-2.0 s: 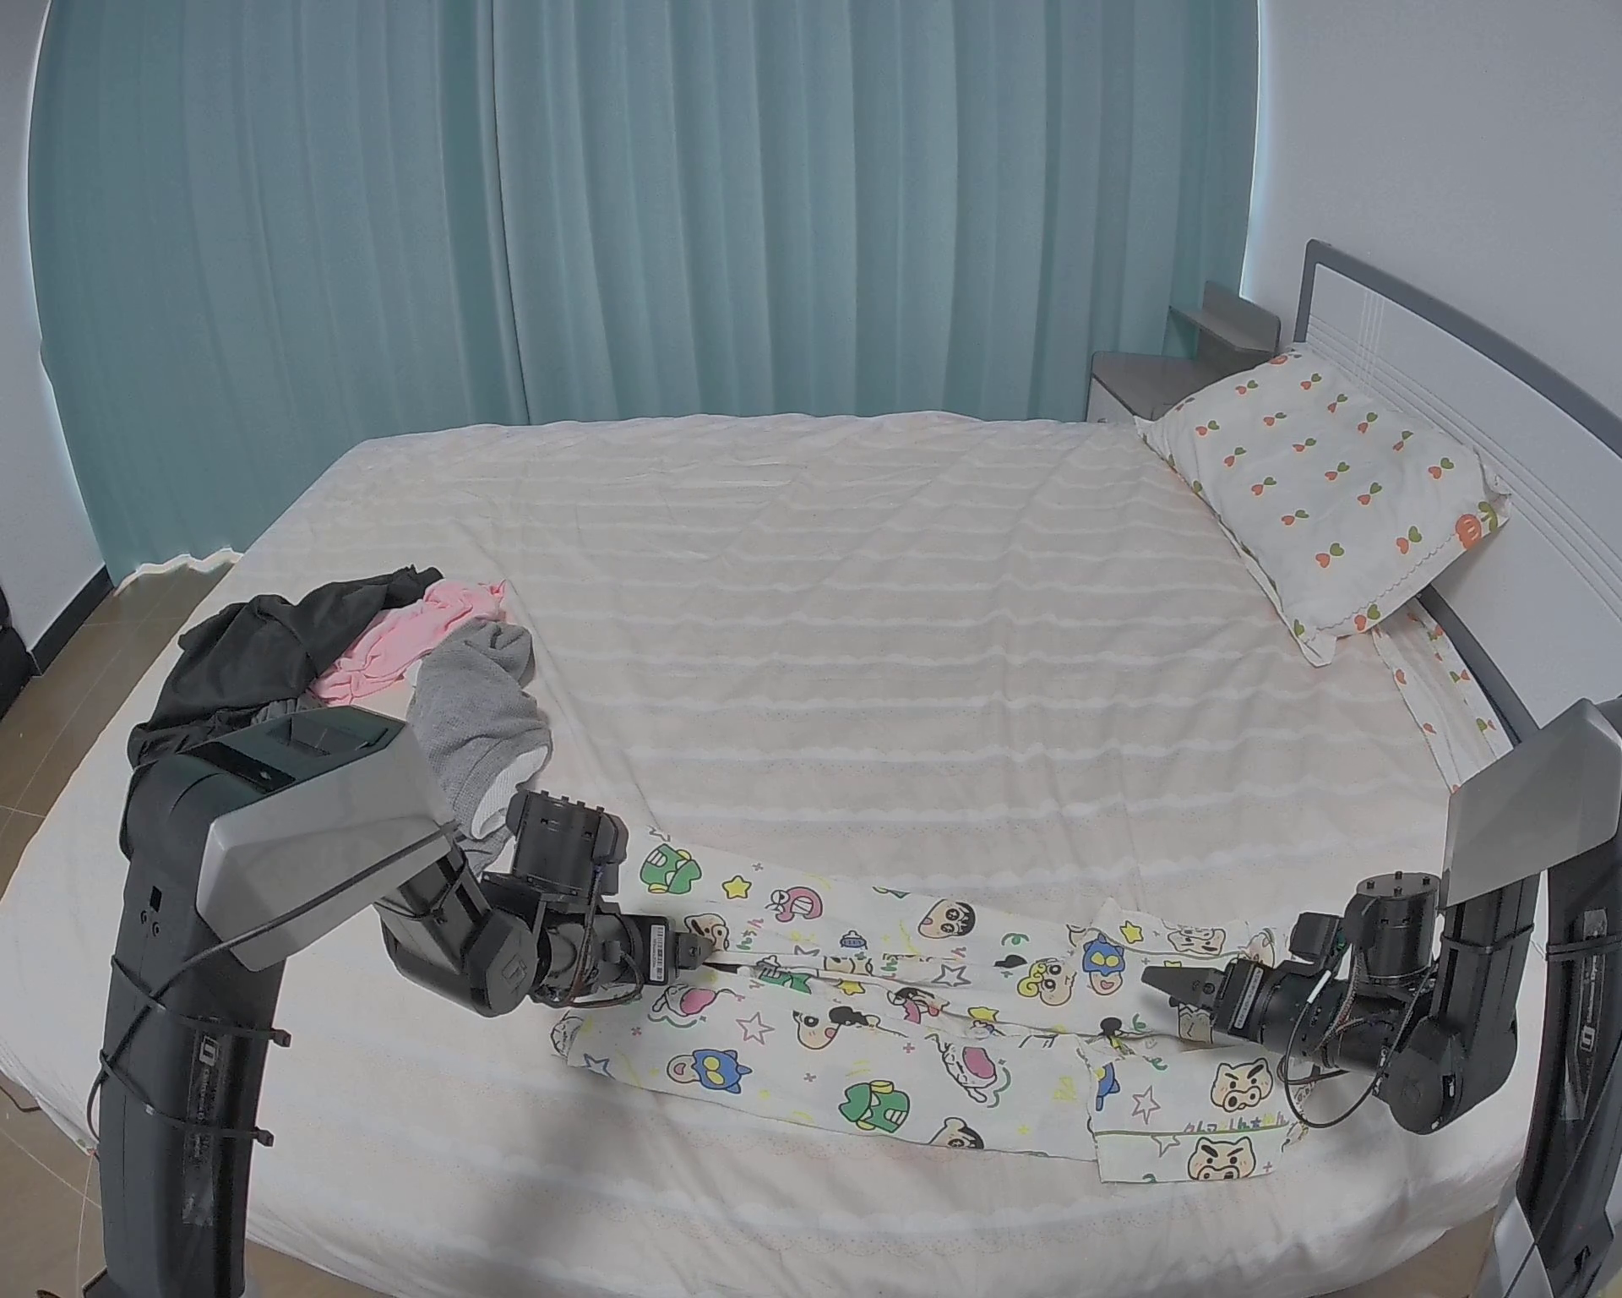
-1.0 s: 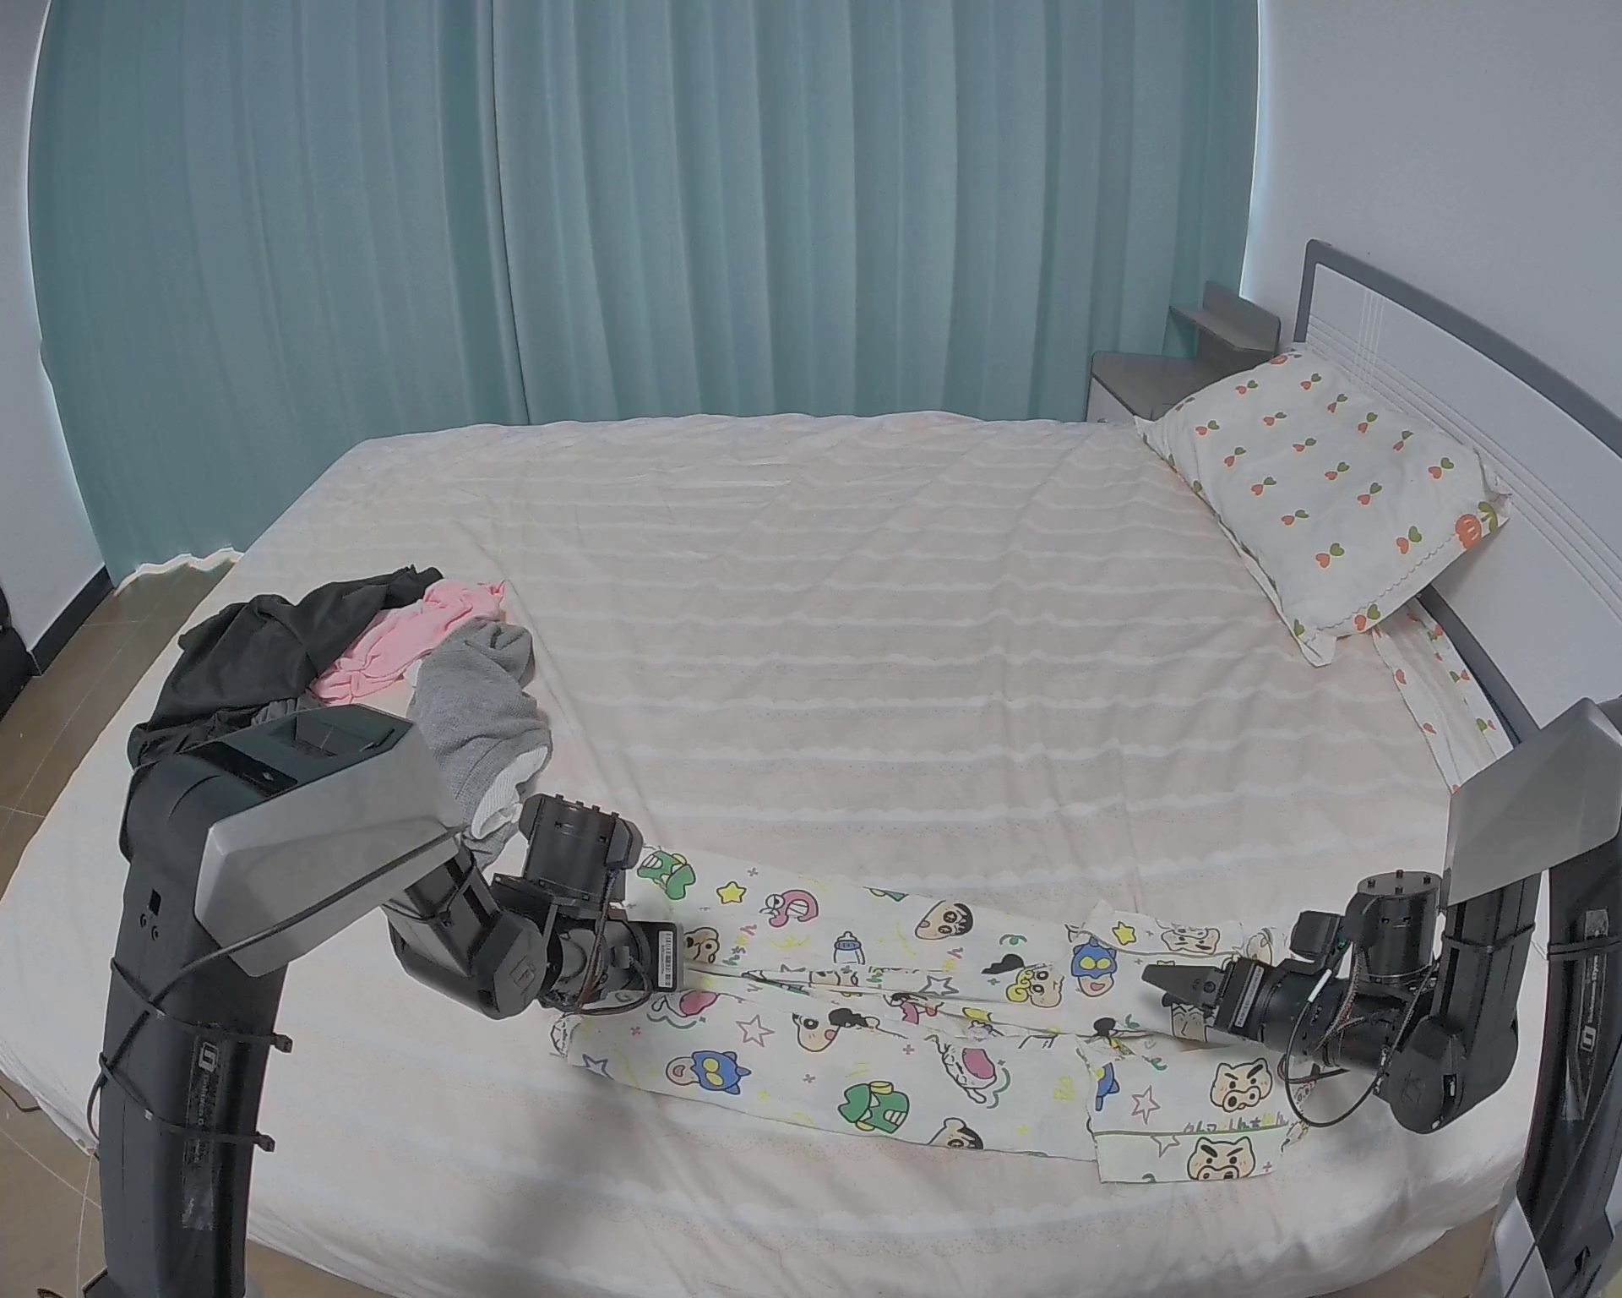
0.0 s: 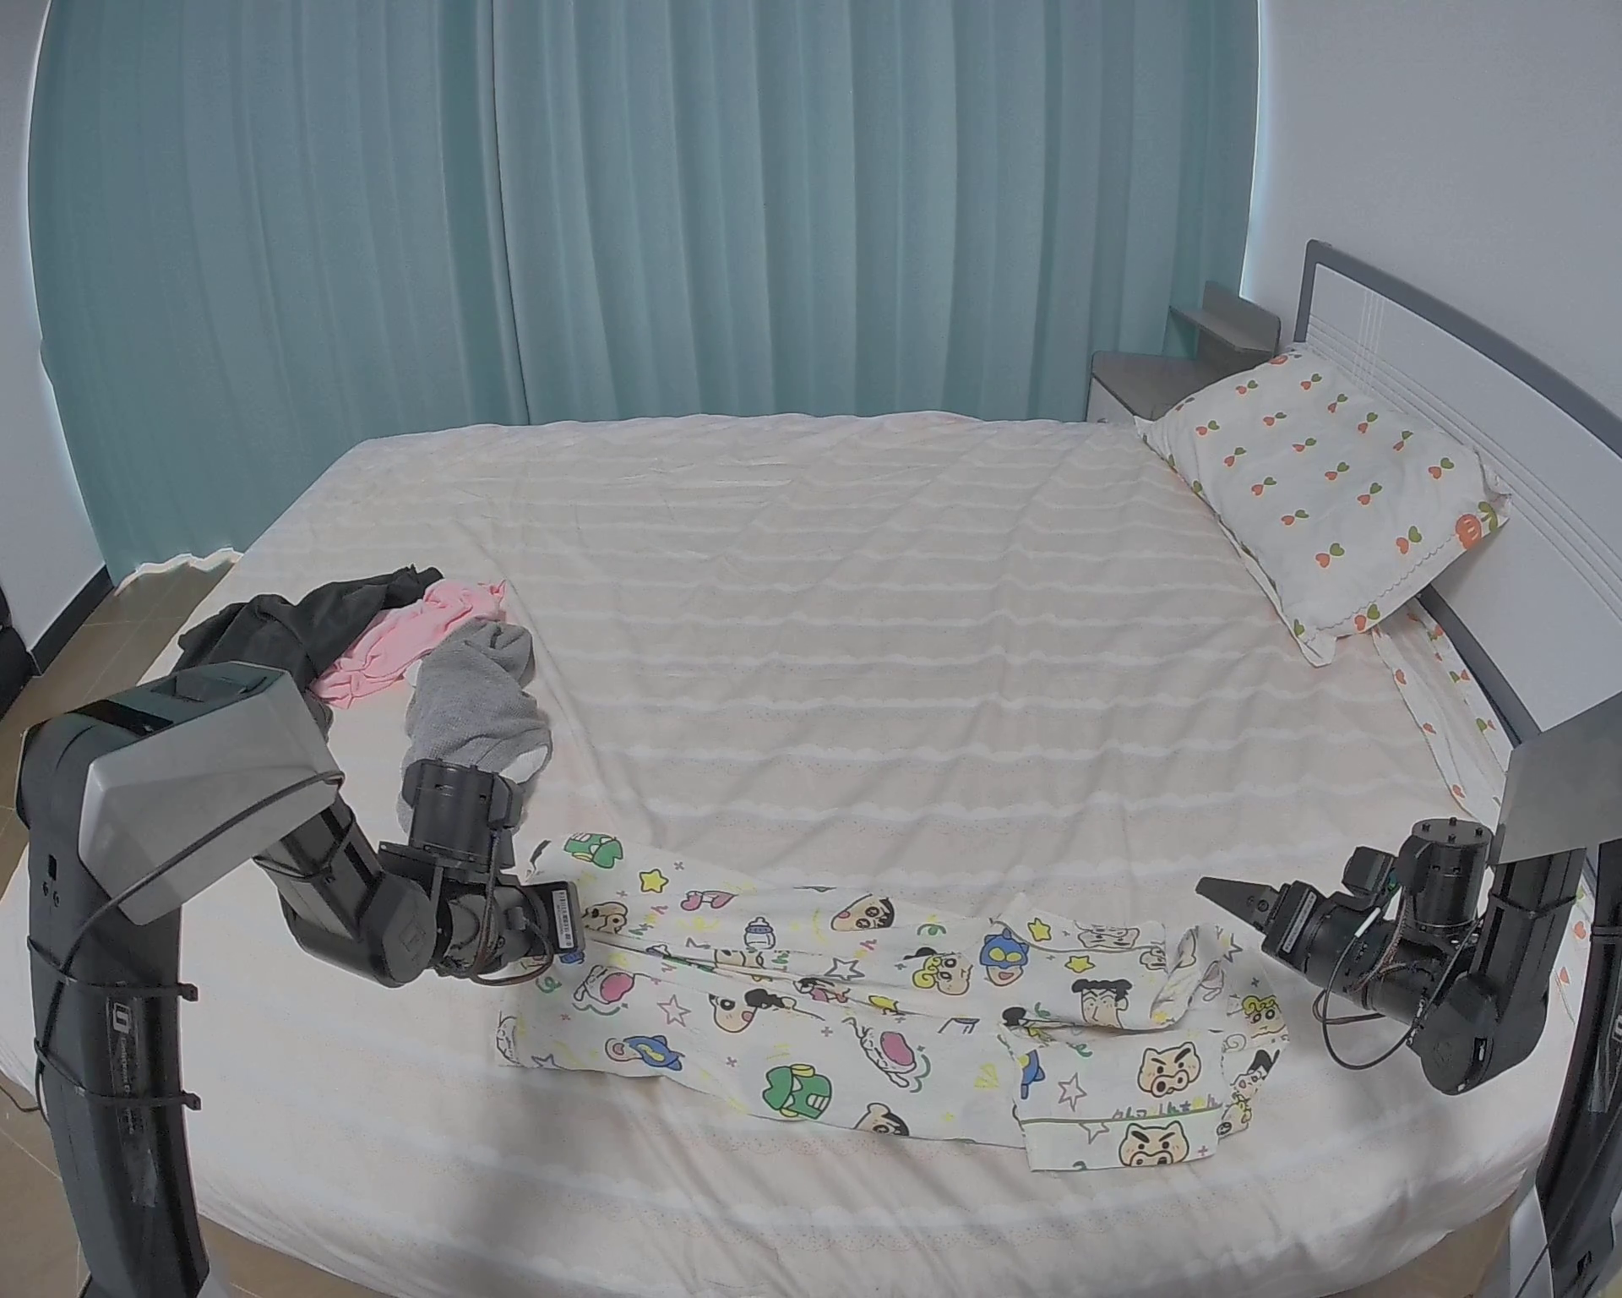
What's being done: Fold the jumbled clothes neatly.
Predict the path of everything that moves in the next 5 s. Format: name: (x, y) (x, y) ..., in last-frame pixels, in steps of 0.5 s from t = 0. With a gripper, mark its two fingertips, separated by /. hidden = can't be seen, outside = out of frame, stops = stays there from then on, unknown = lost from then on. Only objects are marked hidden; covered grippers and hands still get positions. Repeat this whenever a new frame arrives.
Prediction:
white cartoon-print shirt: (882, 1001) (798, 987) (693, 970) (679, 965) (761, 964) (819, 965) (839, 966) (841, 988) (849, 994) (849, 994) (863, 981)
robot's left gripper: (543, 919)/(549, 919) (447, 875)/(452, 874) (310, 842)/(315, 840) (411, 803)/(417, 801) (717, 779)/(725, 778) (859, 807)/(867, 805) (916, 795)/(924, 794) (870, 792)/(1010, 765) (747, 817)/(882, 782) (580, 927)/(664, 849) (590, 1012)/(660, 934)
robot's right gripper: (1206, 881)/(1262, 921) (1211, 875)/(1267, 915) (1210, 876)/(1265, 916) (1209, 877)/(1265, 917) (1205, 881)/(1262, 921) (1203, 883)/(1259, 923) (1199, 890)/(1256, 929) (1196, 892)/(1253, 930) (1190, 896)/(1248, 934) (1112, 869)/(1179, 899) (982, 870)/(1067, 889)

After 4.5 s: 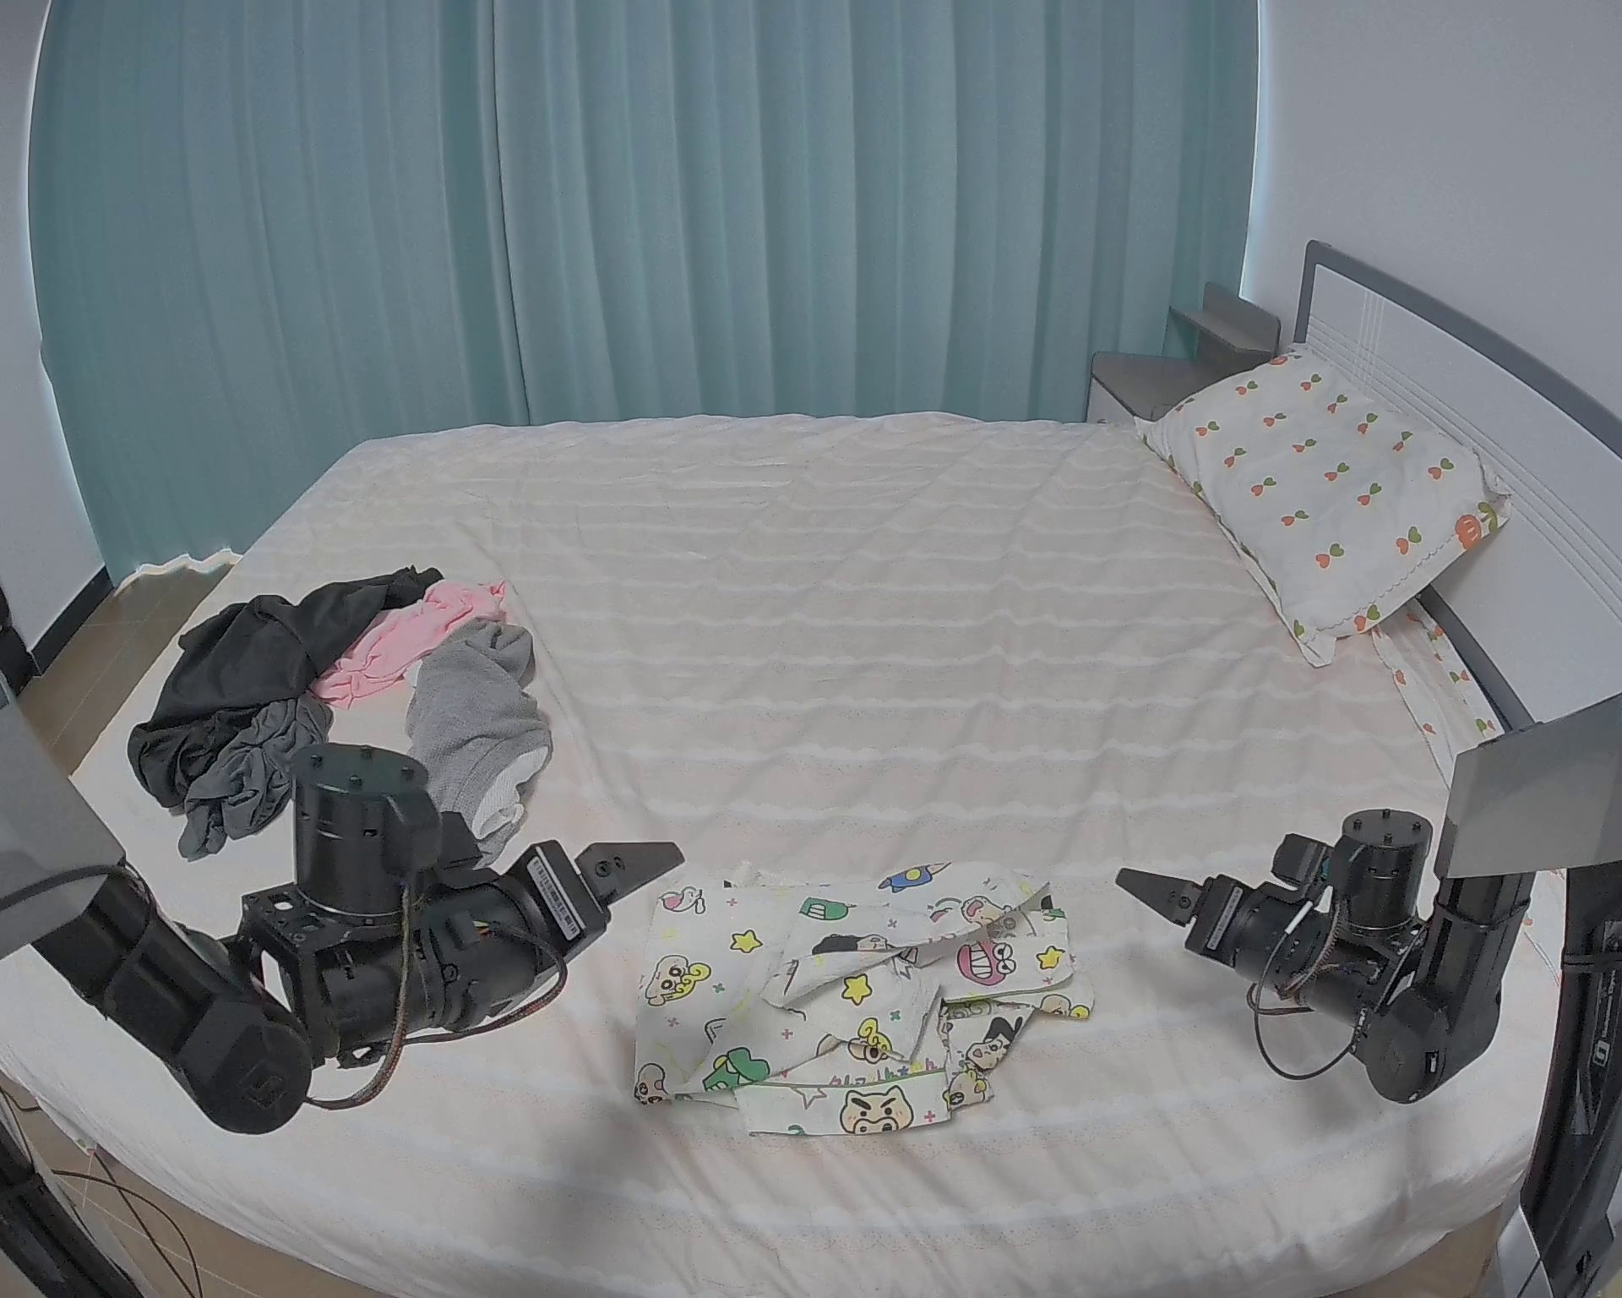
white cartoon-print shirt: (849, 994) (863, 981) (878, 968) (904, 960) (971, 968) stops
robot's left gripper: (580, 927)/(664, 849) (590, 1012)/(660, 934) (591, 1007)/(653, 923) (581, 1004)/(641, 919) (586, 994)/(644, 912) (587, 1007)/(647, 927) stops
robot's right gripper: (1112, 869)/(1179, 899) (982, 870)/(1067, 889) (959, 885)/(1050, 895) (927, 919)/(1021, 923) (893, 965)/(991, 969) (876, 945)/(973, 952) (949, 936)/(955, 937) (1030, 907)/(1034, 908) (1106, 872)/(1109, 874) (1159, 880)/(1162, 881) (1155, 885)/(1203, 908)

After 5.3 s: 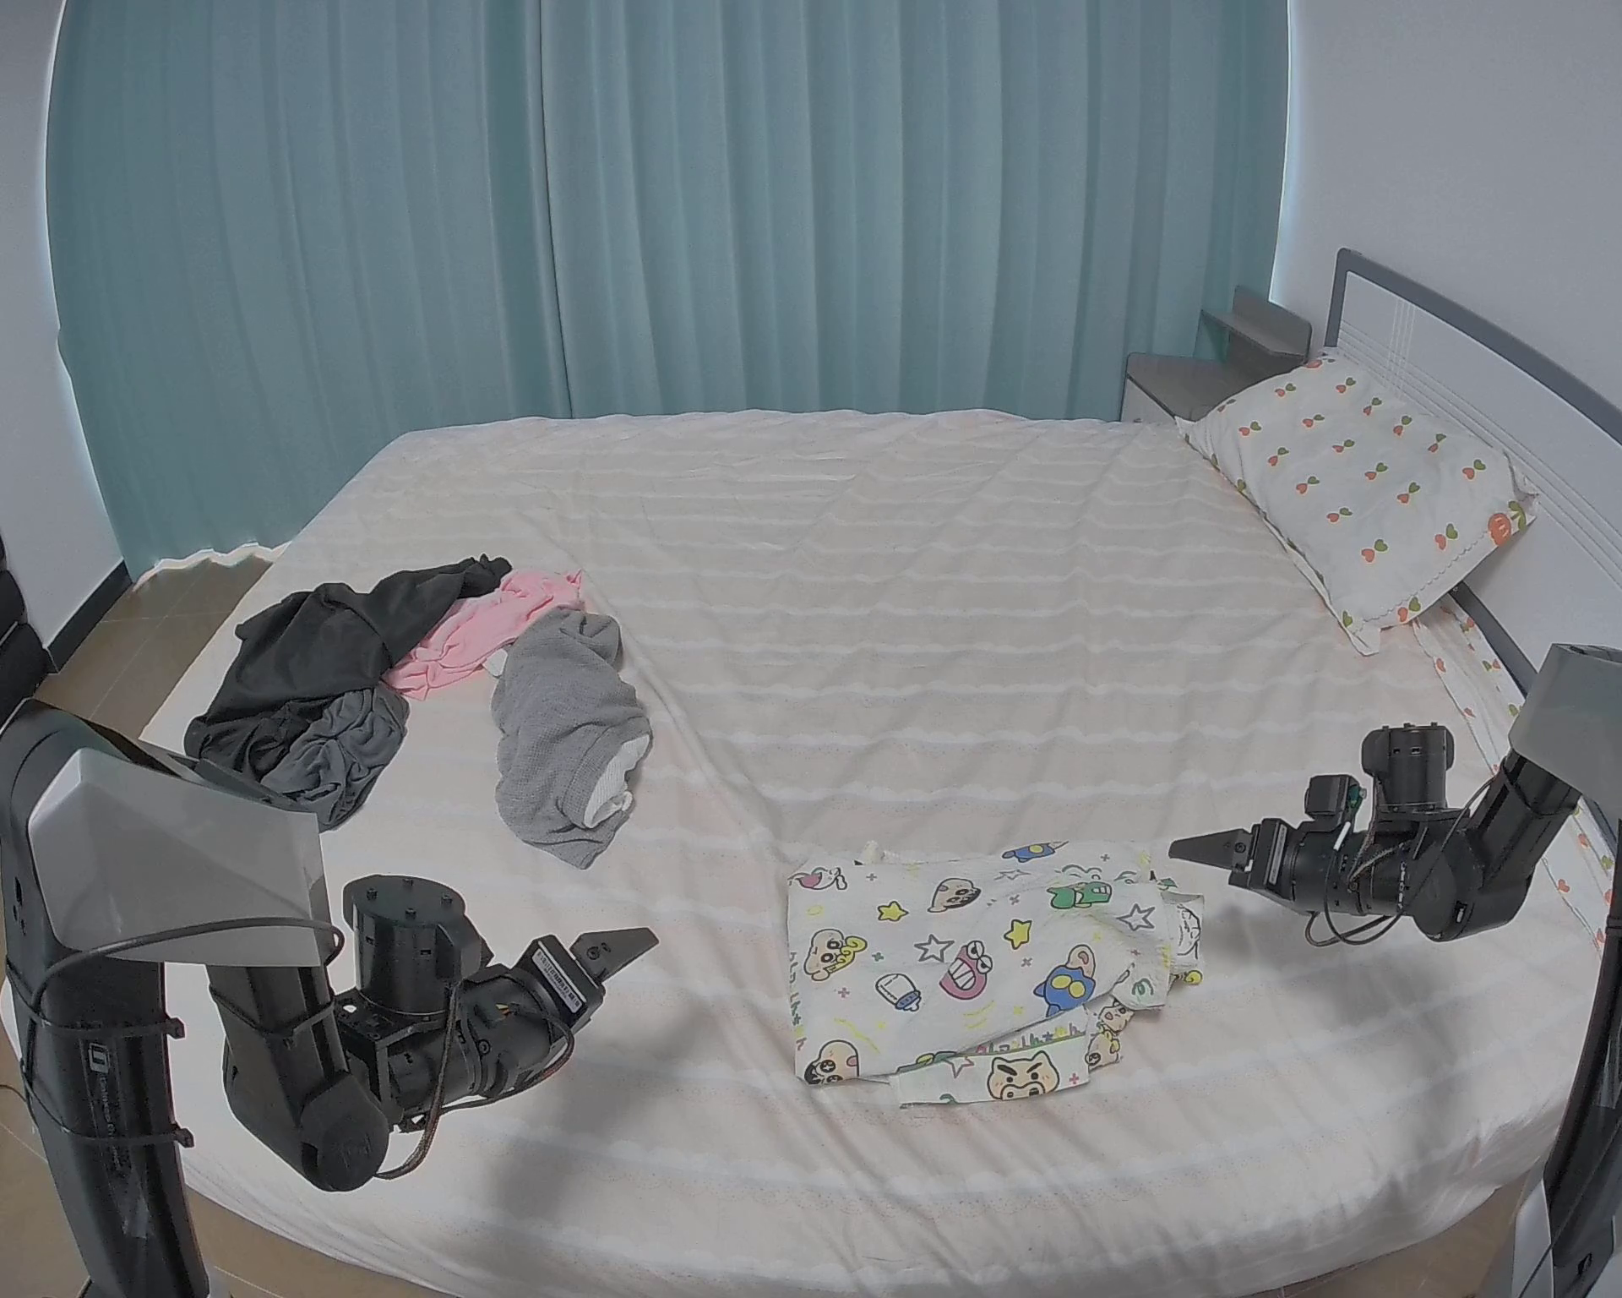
robot's right gripper: (1174, 842)/(1231, 871) (1117, 875)/(1180, 889) (1108, 918)/(1173, 921) (1121, 922)/(1189, 894) (1120, 1018)/(1187, 972) (1117, 1032)/(1184, 989) (1123, 1037)/(1190, 994) (1125, 1043)/(1192, 1000) (1131, 1033)/(1197, 992) (1136, 1021)/(1202, 981) (1118, 1031)/(1184, 980)

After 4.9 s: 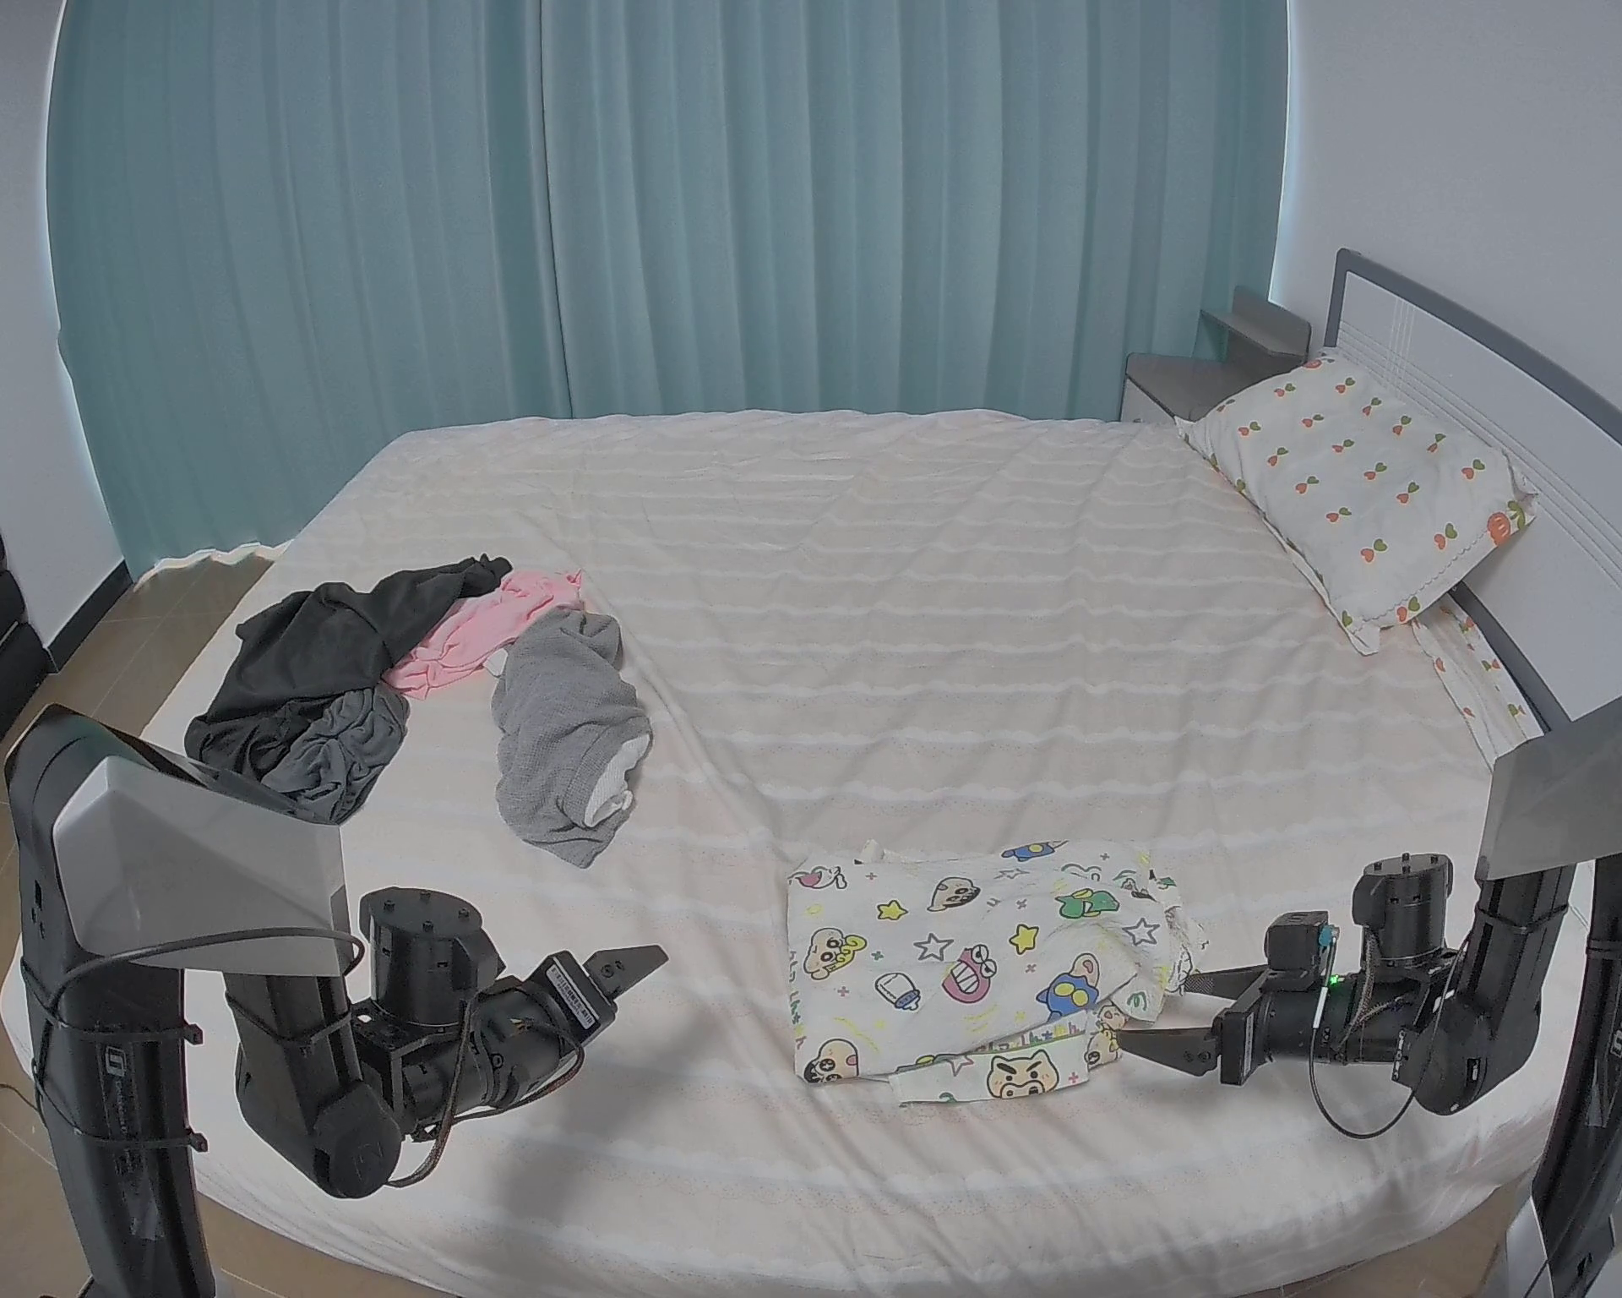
robot's right gripper: (1120, 1034)/(1185, 983) (1144, 983)/(1214, 935) (1123, 997)/(1193, 947) (1104, 1034)/(1173, 986) (1090, 1015)/(1156, 977) (1133, 992)/(1136, 991) (1175, 1030)/(1178, 1029) (1204, 1042)/(1207, 1041) (1173, 1088)/(1216, 1062) (1185, 958)/(1244, 944) (1089, 883)/(1159, 896)

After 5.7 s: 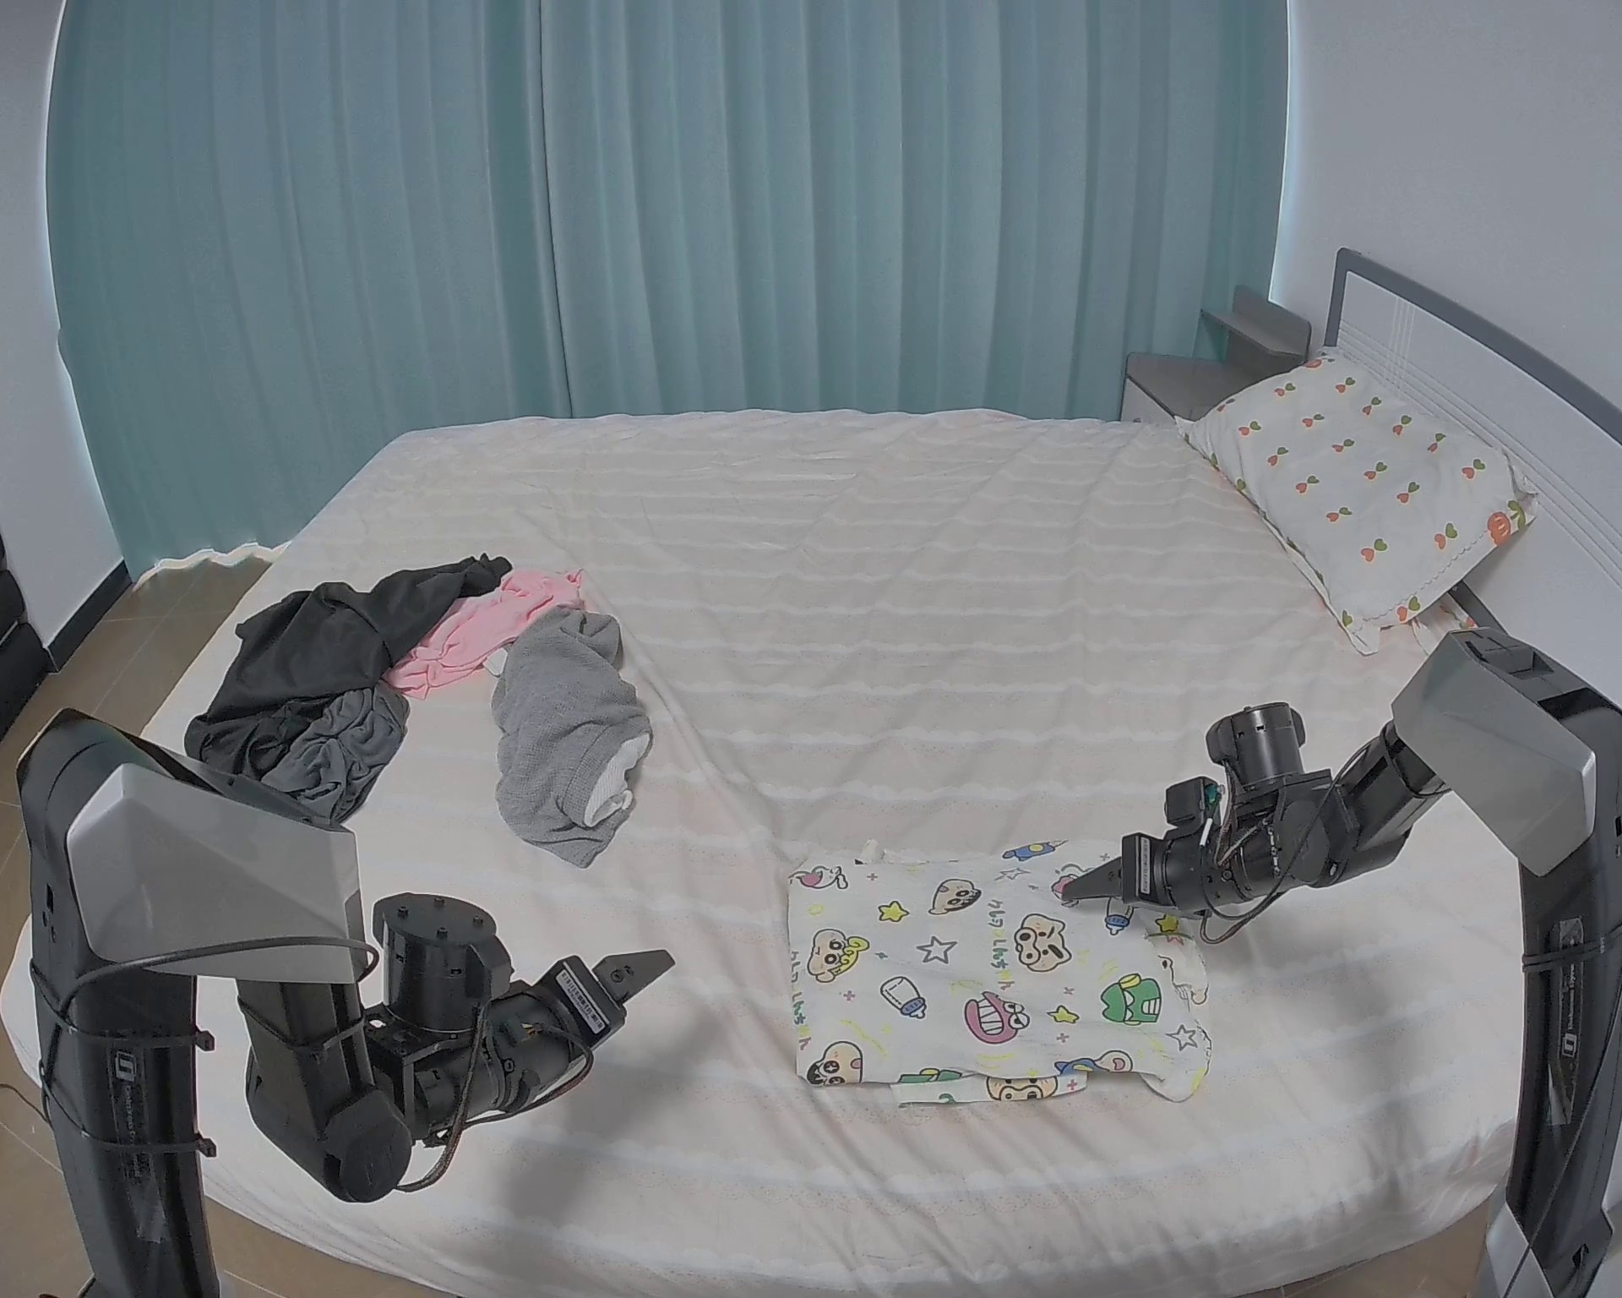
white cartoon-print shirt: (993, 973) (996, 971) (1000, 969) (997, 972) (996, 973) (996, 973) (992, 974) (986, 975) (950, 978) (887, 991) (887, 1027)
robot's right gripper: (1074, 891)/(1098, 897) (1097, 864)/(1100, 865) (1113, 851)/(1116, 853) (1093, 831)/(1166, 856) (1029, 825)/(1109, 842) (1059, 870)/(1137, 889) (1087, 825)/(1159, 862) (1100, 843)/(1165, 888) (1094, 846)/(1158, 892) stops

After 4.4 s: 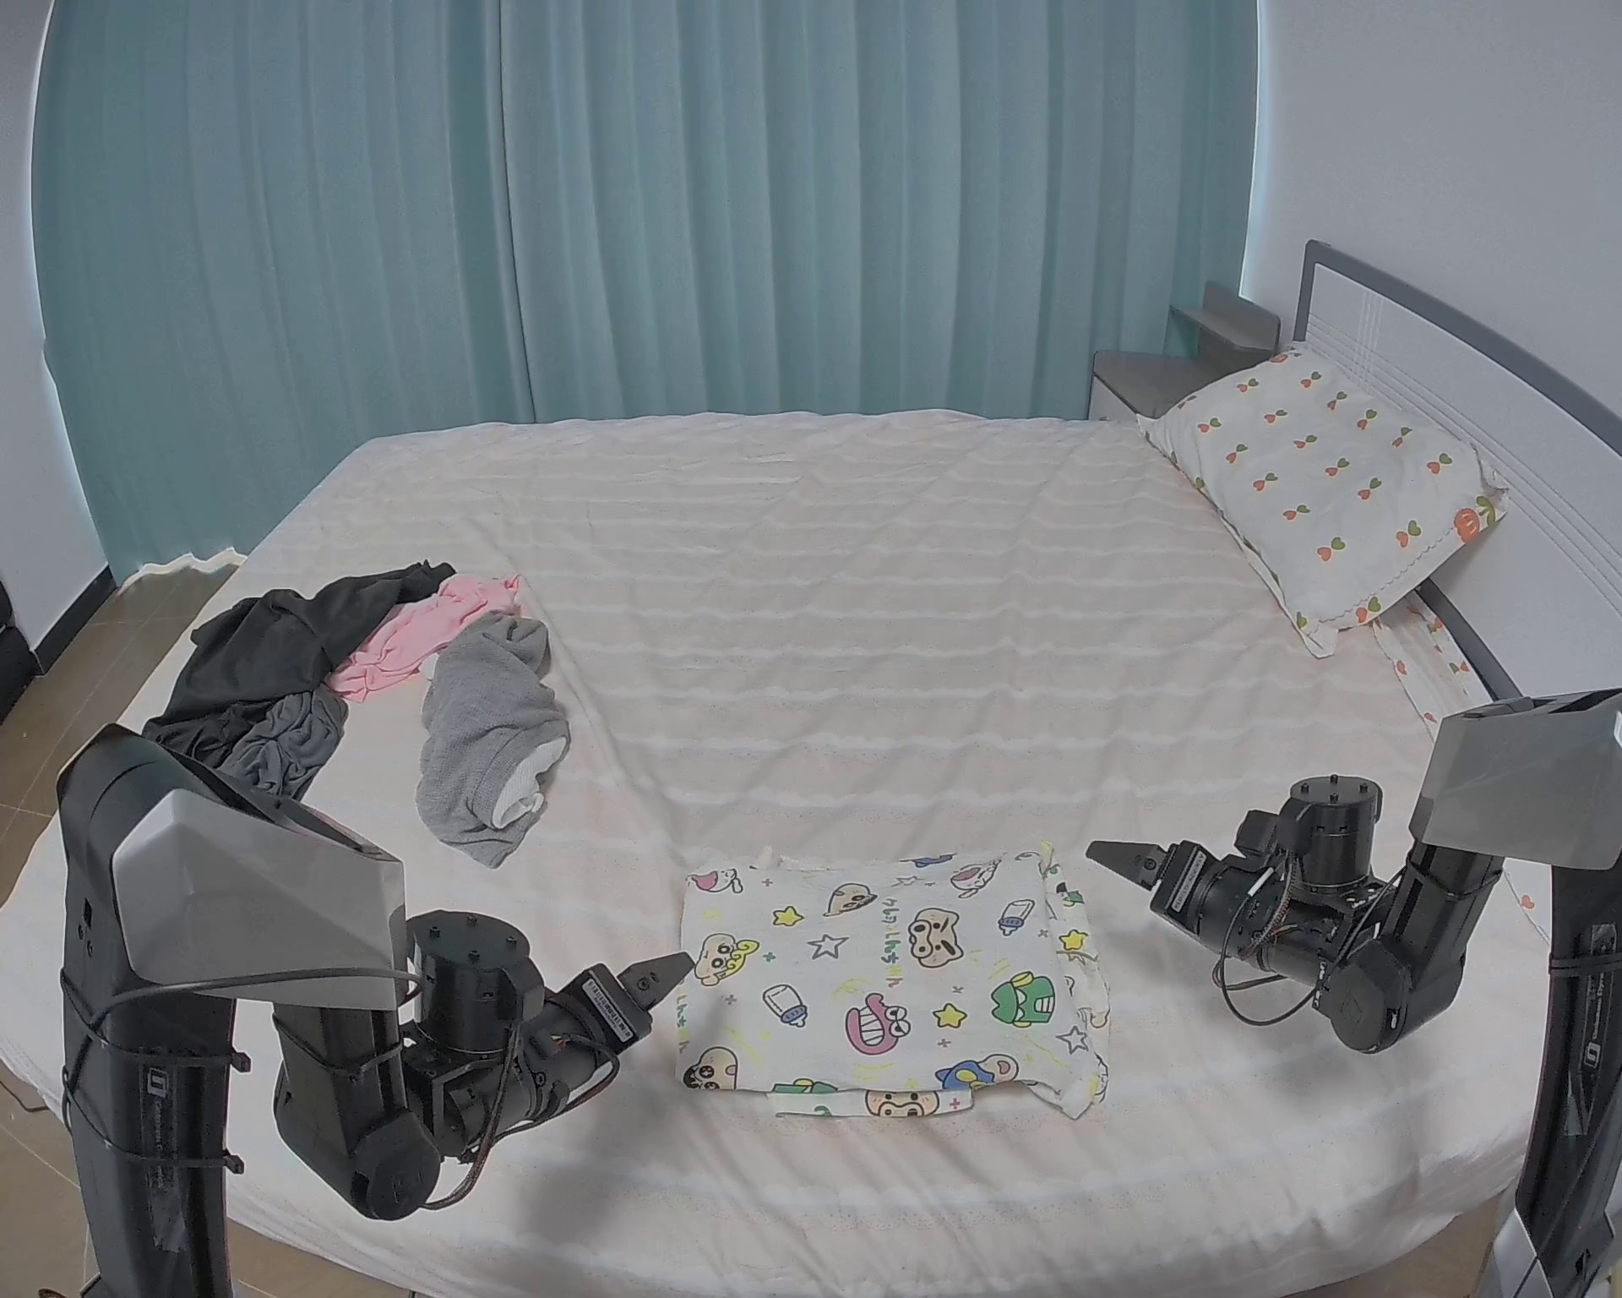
white cartoon-print shirt: (887, 984) (887, 1020) (887, 1033) stops
robot's left gripper: (600, 1021)/(679, 960) (599, 1024)/(678, 964) (620, 1026)/(709, 982) (655, 1008)/(754, 986) (736, 989)/(753, 985) (744, 973)/(751, 971) stops
robot's right gripper: (1093, 849)/(1157, 895) (1092, 852)/(1157, 897) (1099, 859)/(1166, 897) (1110, 879)/(1181, 909) (1102, 949)/(1172, 965) (1054, 989)/(1116, 995) (1049, 963)/(1105, 979) (1034, 993)/(1092, 1002) (1006, 1007)/(1069, 1010) (1005, 1011)/(1054, 1007) (1031, 1009)/(1035, 1009)

